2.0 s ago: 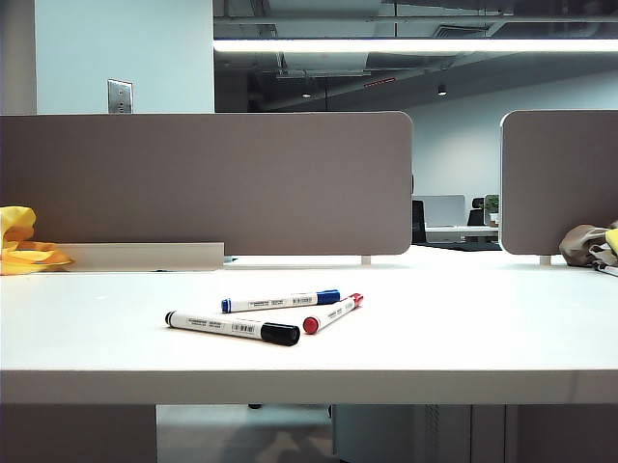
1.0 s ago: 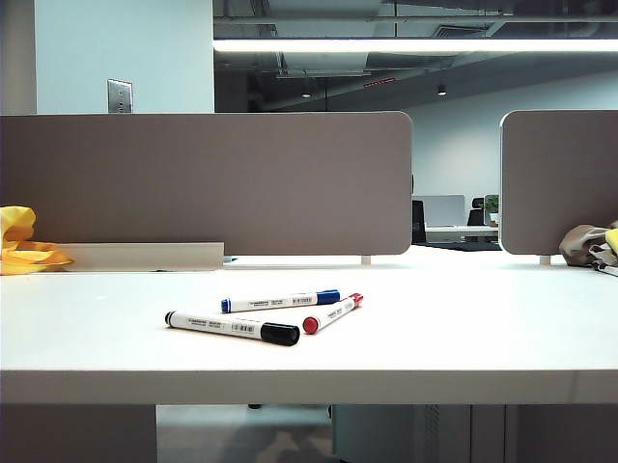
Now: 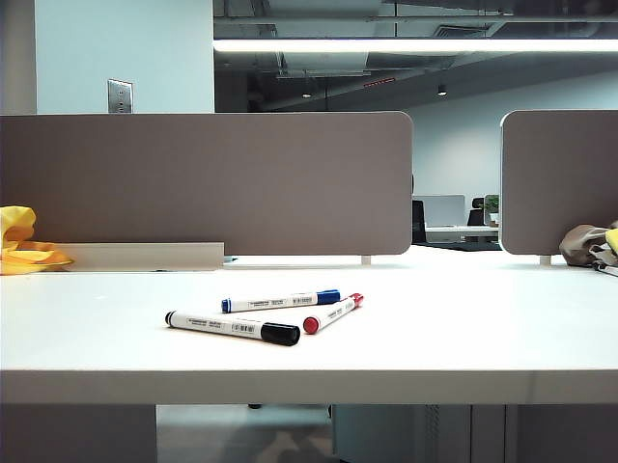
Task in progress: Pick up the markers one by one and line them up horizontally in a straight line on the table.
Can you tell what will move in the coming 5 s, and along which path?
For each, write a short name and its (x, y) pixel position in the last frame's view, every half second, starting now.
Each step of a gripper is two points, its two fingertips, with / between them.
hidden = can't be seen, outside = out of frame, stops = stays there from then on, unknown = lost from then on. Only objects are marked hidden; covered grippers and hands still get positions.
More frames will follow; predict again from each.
red-capped marker: (333, 313) (333, 313) (333, 313) (333, 313) (333, 313) (333, 313) (333, 313) (333, 313) (331, 313) (310, 309) (313, 309)
robot's left gripper: outside outside outside (71, 36)/(75, 32) (116, 96)/(120, 91) (109, 150)/(114, 147) (109, 169)/(113, 165) (108, 169)/(113, 166) (95, 175)/(100, 173) (90, 179)/(95, 176) (87, 181)/(92, 178)
robot's right gripper: outside outside outside outside (384, 140)/(393, 146) (358, 207)/(378, 216) (332, 243)/(352, 246) (333, 268)/(369, 270) (314, 302)/(353, 305) (319, 310)/(347, 311) (285, 294)/(322, 302)

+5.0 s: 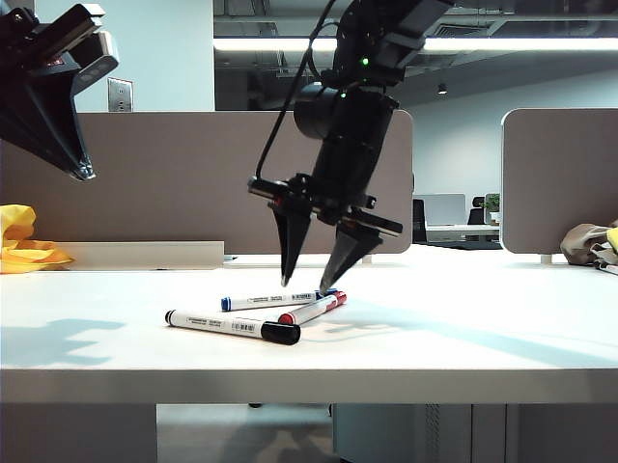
red-capped marker: (313, 309) (315, 309) (334, 314) (363, 317) (405, 318) (407, 315) (385, 311) stops
robot's right gripper: (284, 292)/(321, 300) (296, 292)/(333, 298) (310, 317)/(333, 319) (371, 326)/(380, 324) (407, 325)/(412, 322) (414, 323)/(415, 319) (393, 318)/(391, 314) (393, 323)/(388, 310) (391, 312)/(387, 287) (284, 299)/(295, 273) (194, 233)/(235, 233)

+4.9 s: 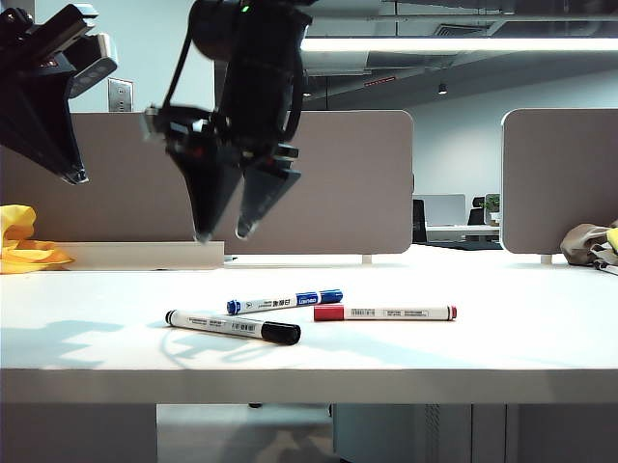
black-capped marker: (233, 327) (233, 327) (233, 327) (233, 327) (233, 327) (233, 327) (233, 327) (233, 327) (237, 325) (238, 324) (253, 323)
robot's left gripper: (80, 185)/(84, 182) (27, 171)/(32, 169) (26, 83)/(30, 78) (23, 66)/(26, 61) stops
robot's right gripper: (201, 243)/(240, 239) (189, 230)/(225, 240) (191, 242)/(229, 256) (194, 268)/(231, 281) (209, 289)/(244, 297) (267, 305)/(295, 305) (228, 310)/(257, 309) (235, 323)/(263, 321) (239, 336)/(257, 334) (245, 338)/(256, 337) (271, 338)/(276, 336)

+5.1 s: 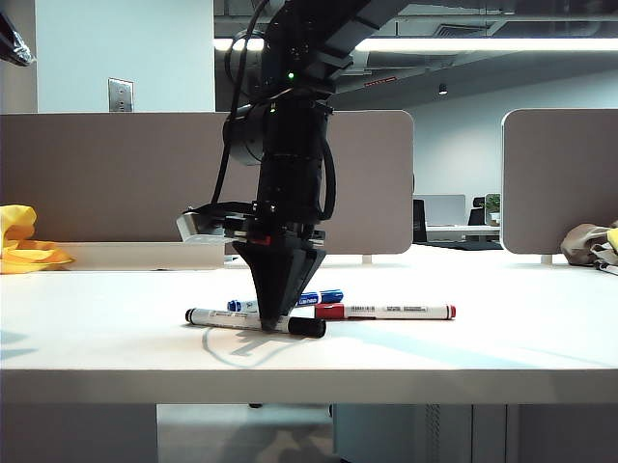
black-capped marker: (256, 322) (266, 317) (228, 321) (236, 309) (220, 297) (224, 308) (240, 310) (242, 310) (245, 306) stops
robot's right gripper: (276, 337)/(281, 335) (284, 326)/(288, 324) (247, 334)/(251, 332) (265, 323)/(267, 320) (239, 302)/(242, 299) (251, 317)/(253, 313) (256, 317)/(258, 313) (258, 319)/(261, 313) (255, 325)/(263, 310) (254, 329)/(266, 308) (249, 330)/(265, 303)

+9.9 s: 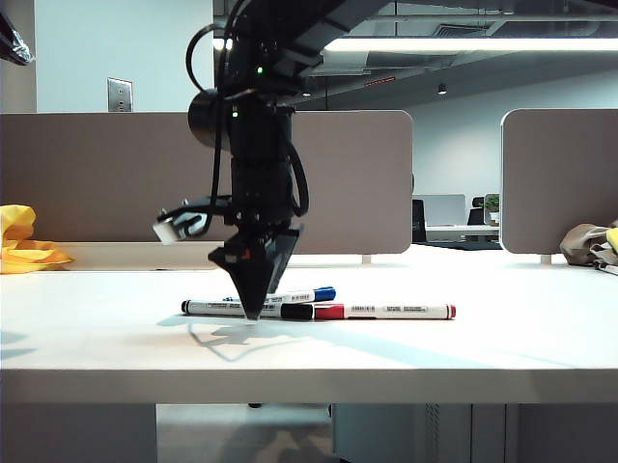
robot's left gripper: (25, 64)/(28, 59) (25, 64)/(28, 59) (25, 64)/(28, 59) (24, 71)/(28, 67) (123, 71)/(126, 68) (140, 91)/(144, 88) (166, 105)/(170, 102) (217, 180)/(220, 179) (231, 225)/(234, 224) (237, 252)/(246, 249) (252, 273)/(264, 269)
robot's right gripper: (251, 323)/(269, 297) (287, 239)/(305, 224) (265, 229)/(291, 227) (247, 232)/(276, 239) (321, 143)/(323, 143) (355, 35)/(357, 35) (420, 98)/(421, 98) (453, 97)/(455, 98) (477, 129)/(479, 129) (437, 119)/(439, 119) (412, 114)/(414, 114)

